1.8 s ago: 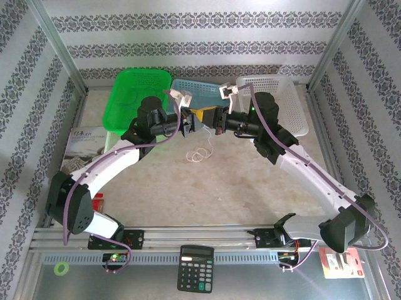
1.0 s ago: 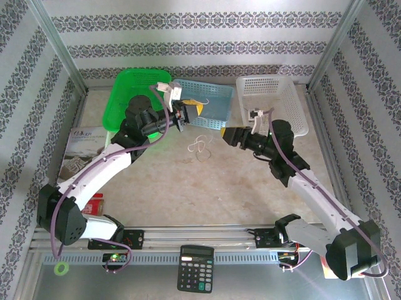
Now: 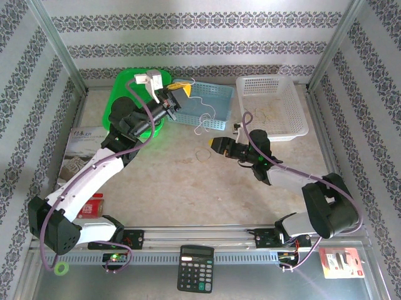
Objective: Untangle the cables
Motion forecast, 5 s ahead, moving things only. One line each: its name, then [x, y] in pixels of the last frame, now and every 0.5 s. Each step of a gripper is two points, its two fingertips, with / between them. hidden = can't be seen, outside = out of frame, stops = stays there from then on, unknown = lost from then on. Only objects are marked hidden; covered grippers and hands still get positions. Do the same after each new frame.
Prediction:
white cable: [201, 112] [195, 111] [195, 111] [196, 107] [196, 112] [197, 116] [196, 117] [196, 113] [182, 114] [165, 117] [181, 111]
robot's left gripper: [189, 85]/[189, 85] [187, 79]/[187, 79] [188, 80]/[188, 80] [188, 81]/[188, 81] [190, 84]/[190, 84] [188, 82]/[188, 82] [188, 82]/[188, 82] [188, 82]/[188, 82] [186, 81]/[186, 81] [155, 76]/[155, 76] [162, 79]/[162, 80]
robot's right gripper: [209, 142]/[215, 144] [203, 132]/[206, 135] [195, 128]/[196, 131] [193, 124]/[193, 127] [190, 120]/[190, 120] [199, 124]/[199, 126] [196, 123]/[196, 126] [192, 126]/[192, 129] [199, 126]/[199, 126] [238, 124]/[238, 124] [224, 118]/[225, 120]

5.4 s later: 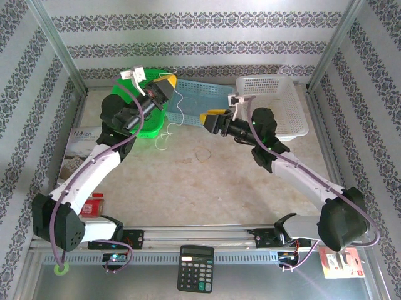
white cable: [170, 120] [186, 115] [197, 119] [194, 115] [192, 105] [194, 95] [196, 85] [195, 105] [194, 105] [207, 82] [211, 98]
robot's left gripper: [174, 77]/[174, 77] [184, 77]/[184, 77] [189, 78]/[189, 78] [189, 78]/[189, 78] [193, 77]/[193, 77] [194, 67]/[194, 67] [190, 51]/[190, 51] [184, 46]/[184, 46] [195, 50]/[195, 50] [197, 37]/[197, 37] [204, 72]/[204, 72]
robot's right gripper: [201, 116]/[208, 113] [186, 109]/[195, 102] [188, 116]/[195, 109] [200, 116]/[207, 107] [192, 101]/[195, 99] [193, 112]/[193, 112] [196, 118]/[201, 116] [202, 121]/[202, 121] [214, 113]/[220, 113] [223, 120]/[231, 119] [232, 126]/[240, 125]

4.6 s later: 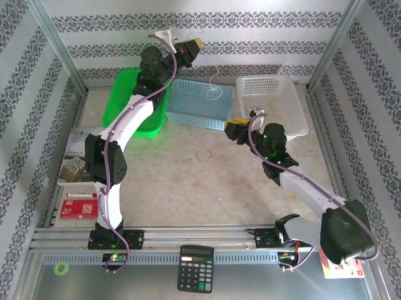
white cable: [211, 77] [211, 100] [212, 108] stops
thin yellow-brown cable: [203, 154] [203, 154] [203, 154] [203, 154] [203, 154] [203, 155] [203, 155] [203, 151] [204, 140] [204, 129] [202, 126]
robot's left gripper: [198, 40]/[198, 40] [203, 80]/[206, 79] [192, 84]/[208, 83] [177, 94]/[195, 92] [159, 124]/[177, 122] [156, 129]/[173, 126] [156, 129]/[173, 125] [159, 128]/[175, 125] [177, 130]/[189, 132] [194, 129]/[203, 132] [201, 128]/[205, 129]
robot's right gripper: [226, 122]/[233, 120] [232, 128]/[240, 127] [227, 135]/[235, 134] [206, 147]/[214, 145] [193, 152]/[203, 151] [191, 149]/[200, 148] [193, 150]/[199, 150] [196, 139]/[196, 139] [205, 118]/[205, 118] [201, 116]/[201, 116] [198, 116]/[198, 116]

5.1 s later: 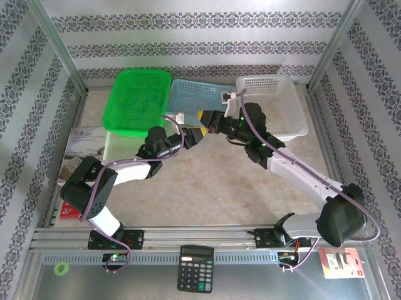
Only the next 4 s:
thin yellow-brown cable: [202, 126] [209, 112] [256, 111] [263, 111] stops
robot's left gripper: [203, 129]/[206, 130] [204, 131]/[206, 131] [196, 127]/[203, 130] [183, 130]/[197, 133] [160, 127]/[178, 129] [110, 129]/[134, 125] [114, 144]/[137, 144] [119, 143]/[141, 144] [120, 139]/[141, 140]
robot's right gripper: [199, 114]/[199, 114] [212, 102]/[212, 102] [258, 94]/[258, 94] [266, 94]/[275, 100] [258, 98]/[276, 105] [252, 124]/[274, 127] [260, 139]/[283, 140] [260, 143]/[281, 143] [258, 135]/[280, 135]

